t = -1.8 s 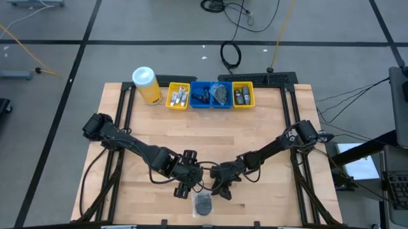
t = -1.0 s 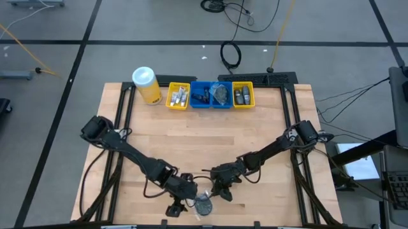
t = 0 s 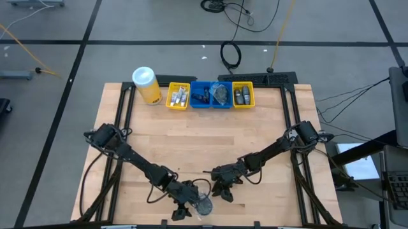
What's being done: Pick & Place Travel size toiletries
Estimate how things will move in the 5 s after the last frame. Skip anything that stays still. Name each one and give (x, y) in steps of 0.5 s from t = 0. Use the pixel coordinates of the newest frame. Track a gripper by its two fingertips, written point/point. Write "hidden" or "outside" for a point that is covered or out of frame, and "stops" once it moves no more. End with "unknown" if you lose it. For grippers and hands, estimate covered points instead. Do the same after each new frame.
robot's left gripper: (194, 205)/(191, 217) (199, 203)/(197, 214) (199, 201)/(197, 212) (199, 201)/(197, 212) (201, 198)/(199, 210) (201, 198)/(199, 209) (201, 197)/(199, 209) (203, 194)/(201, 206) (204, 194)/(202, 205) stops
robot's right gripper: (220, 195)/(220, 191) (221, 199)/(221, 196) (227, 197)/(227, 193) (227, 191)/(227, 188) (224, 196)/(224, 192) (229, 195)/(229, 192) (227, 199)/(228, 196) (231, 198)/(232, 195) (229, 202)/(229, 199) (228, 202)/(228, 199) (224, 207)/(223, 203)

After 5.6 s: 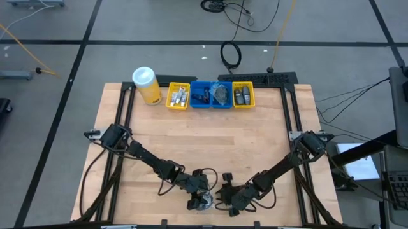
gray pad in clear plastic bag: (204, 200) (204, 196) (205, 192) (204, 182) (204, 161) (210, 131) (214, 107) (218, 99) (220, 95) stops
robot's left gripper: (206, 190)/(205, 201) (207, 185)/(206, 195) (203, 179)/(202, 185) (205, 181)/(205, 181) (207, 161)/(207, 161) (214, 128)/(214, 128) (216, 98)/(216, 98) (223, 90)/(223, 90) (224, 86)/(224, 86) (222, 85)/(223, 87) (220, 84)/(222, 88)
robot's right gripper: (217, 196)/(216, 192) (217, 202)/(216, 197) (217, 201)/(216, 196) (216, 200)/(216, 195) (216, 199)/(215, 194) (216, 198)/(215, 193) (213, 190)/(213, 186) (212, 184)/(212, 179) stops

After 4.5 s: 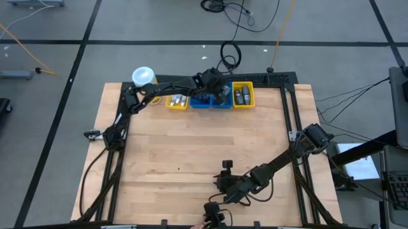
robot's left gripper: (222, 85)/(223, 87) (220, 84)/(222, 88) (207, 91)/(209, 96) (186, 112)/(188, 117) (171, 122)/(172, 127) (165, 127)/(166, 131) (164, 125)/(165, 130) (163, 123)/(164, 128) stops
robot's right gripper: (214, 182)/(214, 177) (213, 181)/(213, 177) (220, 168)/(220, 165) (235, 149)/(236, 147) (244, 137)/(245, 135) (253, 129)/(254, 127) (262, 122)/(262, 120) (258, 130)/(258, 128) stops

